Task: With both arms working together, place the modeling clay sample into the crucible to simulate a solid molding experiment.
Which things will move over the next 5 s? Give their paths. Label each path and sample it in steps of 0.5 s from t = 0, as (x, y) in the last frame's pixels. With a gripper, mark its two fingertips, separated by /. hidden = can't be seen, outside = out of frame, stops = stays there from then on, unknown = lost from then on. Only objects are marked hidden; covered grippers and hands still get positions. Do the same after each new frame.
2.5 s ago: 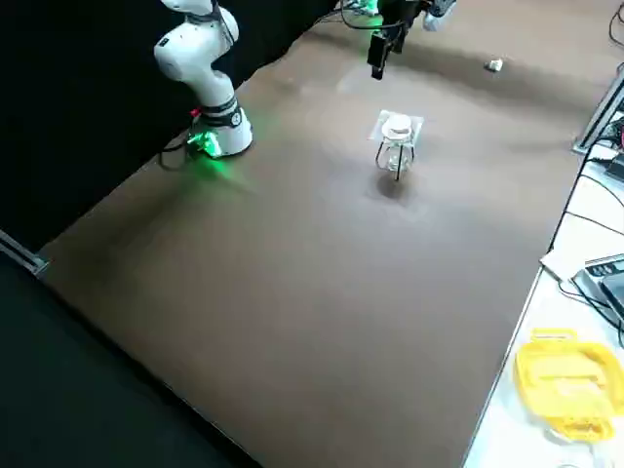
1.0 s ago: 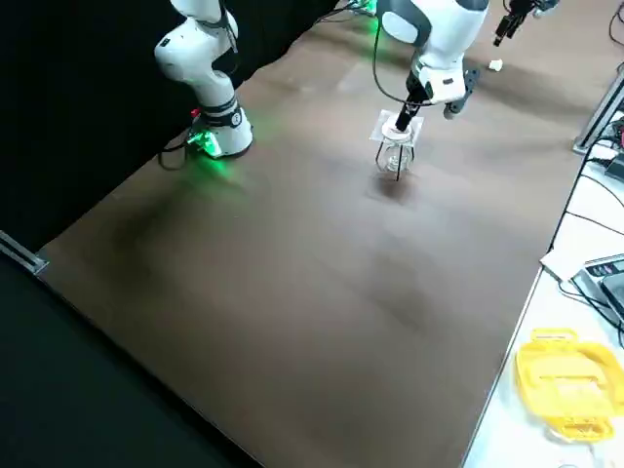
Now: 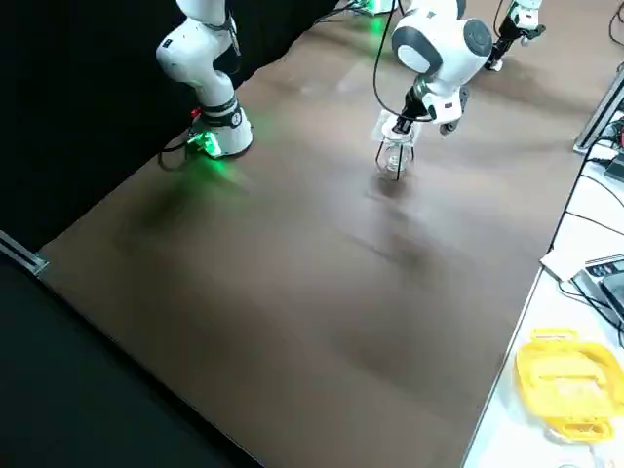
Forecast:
white crucible: (399, 124) (399, 124) (399, 124) (399, 123) (408, 106) (416, 89) (424, 74) (428, 65) (427, 59) (425, 53) (427, 52)
robot's left gripper: (487, 67)/(494, 61) (493, 65)/(495, 63) (500, 56)/(501, 54) (476, 56)/(477, 55) (458, 50)/(459, 49) (443, 45)/(444, 45) (436, 38)/(436, 39) (432, 36)/(433, 37) (430, 36)/(431, 37) (427, 44)/(429, 45) (434, 40)/(437, 43)
robot's right gripper: (396, 131)/(400, 121) (395, 132)/(399, 123) (394, 133)/(398, 125) (394, 132)/(396, 128) (395, 130)/(396, 129) (407, 111)/(408, 110) (419, 80)/(420, 78) (423, 69)/(425, 68) (423, 66)/(424, 65) (418, 57)/(419, 55) (423, 57)/(424, 56)

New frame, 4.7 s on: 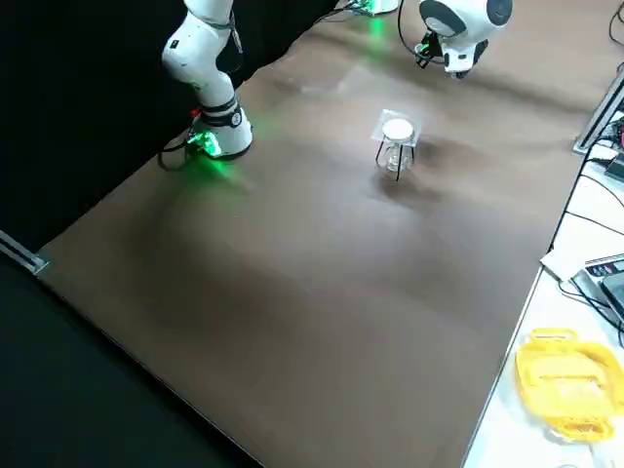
white crucible: (424, 51) (429, 52) (429, 65) (421, 96) (413, 113) (404, 125) stops
white modeling clay lump: hidden hidden (428, 63) (420, 94) hidden hidden hidden hidden hidden (402, 125) (402, 125)
robot's left gripper: (427, 45)/(429, 46) (438, 39)/(441, 41) (493, 10)/(496, 8) outside outside outside outside outside outside outside outside
robot's right gripper: (419, 57)/(420, 55) (424, 58)/(425, 57) (429, 63)/(431, 62) (418, 104)/(420, 103) (405, 126)/(406, 124) (397, 133)/(398, 132) (397, 133)/(398, 131) (395, 137)/(400, 127) (396, 137)/(402, 126) (405, 134)/(412, 122) (418, 109)/(426, 92)

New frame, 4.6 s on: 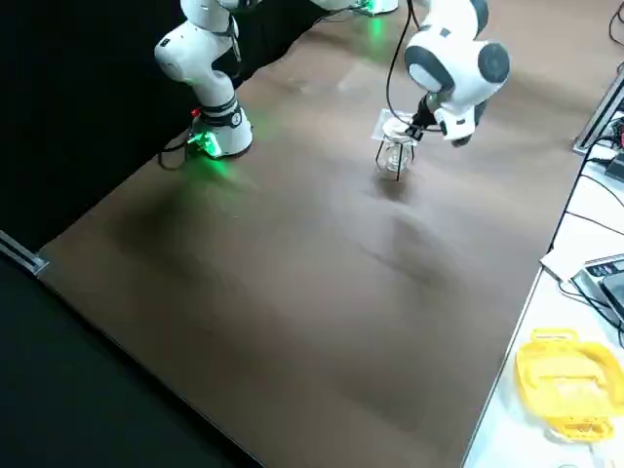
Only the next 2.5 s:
robot's right gripper: (410, 131)/(416, 118) (414, 104)/(423, 85) (407, 75)/(424, 48) (384, 69)/(401, 45) (377, 67)/(397, 43) (383, 67)/(401, 43)

